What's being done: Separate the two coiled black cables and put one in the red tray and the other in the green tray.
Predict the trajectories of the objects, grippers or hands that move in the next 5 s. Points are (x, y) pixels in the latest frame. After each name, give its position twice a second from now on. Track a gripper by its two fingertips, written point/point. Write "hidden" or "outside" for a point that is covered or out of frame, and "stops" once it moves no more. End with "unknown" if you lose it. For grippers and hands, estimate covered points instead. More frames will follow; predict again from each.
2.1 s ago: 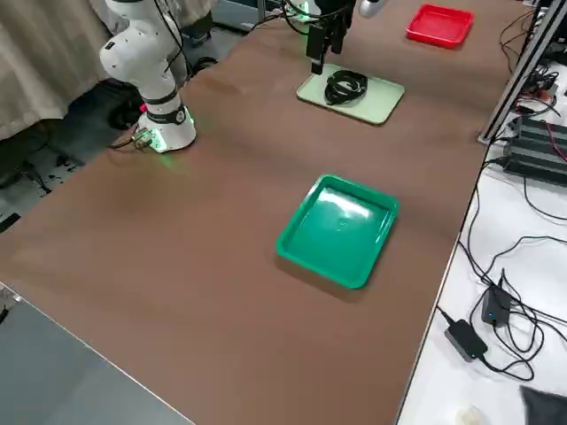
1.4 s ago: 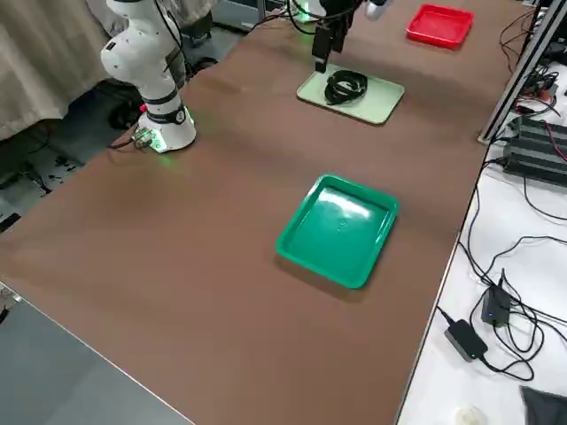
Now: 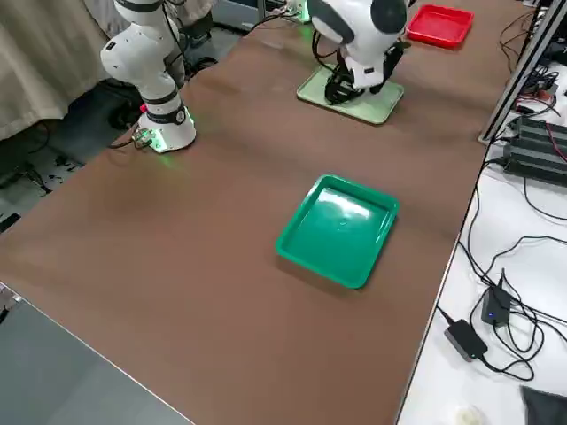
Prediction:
coiled black cable: (347, 84) (348, 85) (350, 85) (357, 88) (363, 83) (366, 67) (366, 49) (366, 28) (365, 8) (365, 4) (364, 3)
coiled black cable: (343, 89) (343, 89) (344, 90) (352, 92) (358, 89) (361, 76) (362, 58) (360, 38) (359, 17) stops
left gripper: (331, 92)/(348, 74) (320, 86)/(339, 70) (312, 81)/(333, 67) (320, 79)/(339, 63) (326, 77)/(345, 60) (331, 74)/(350, 58) (334, 66)/(354, 53) (334, 54)/(356, 45) (335, 42)/(359, 37) (337, 35)/(360, 31) (341, 31)/(358, 28)
right gripper: (373, 92)/(360, 75) (367, 91)/(358, 79) (363, 90)/(357, 81) (368, 86)/(363, 80) (372, 76)/(367, 72) (377, 57)/(371, 53) (379, 39)/(373, 35) (379, 21)/(373, 18) (379, 4)/(373, 0) outside outside

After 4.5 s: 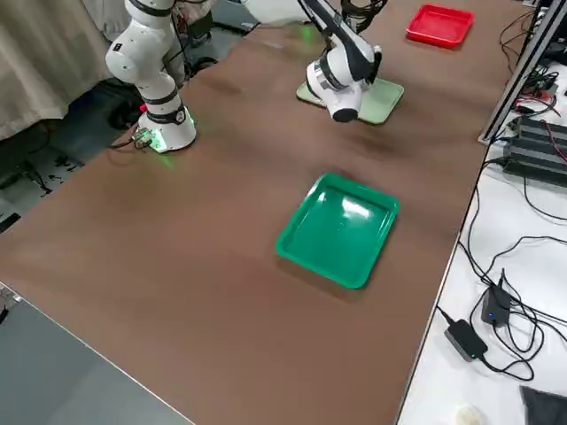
coiled black cable: (365, 4) (364, 3) (363, 2) (363, 2) (364, 2) (366, 2) (372, 3) (379, 4) (396, 5) (416, 5) (436, 5)
left gripper: (337, 35)/(360, 31) (341, 31)/(358, 28) (345, 28)/(356, 26) (347, 26)/(354, 25) (346, 28)/(353, 26) (346, 29)/(353, 27) (343, 60)/(350, 58) (340, 91)/(347, 88) (337, 127)/(344, 123) (333, 164)/(340, 160) (330, 202)/(336, 197)

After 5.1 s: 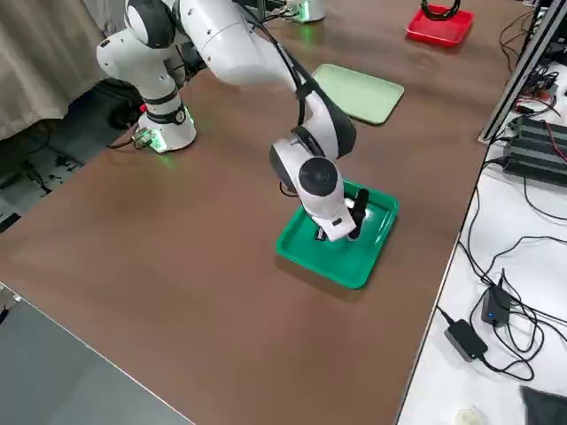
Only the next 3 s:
coiled black cable: (440, 5) (439, 12) (437, 18) (436, 23) stops
left gripper: (330, 209)/(336, 205) (336, 176)/(347, 164) (343, 144)/(359, 123) (346, 113)/(366, 86) (336, 89)/(358, 64) (325, 64)/(350, 42) (321, 60)/(346, 40)

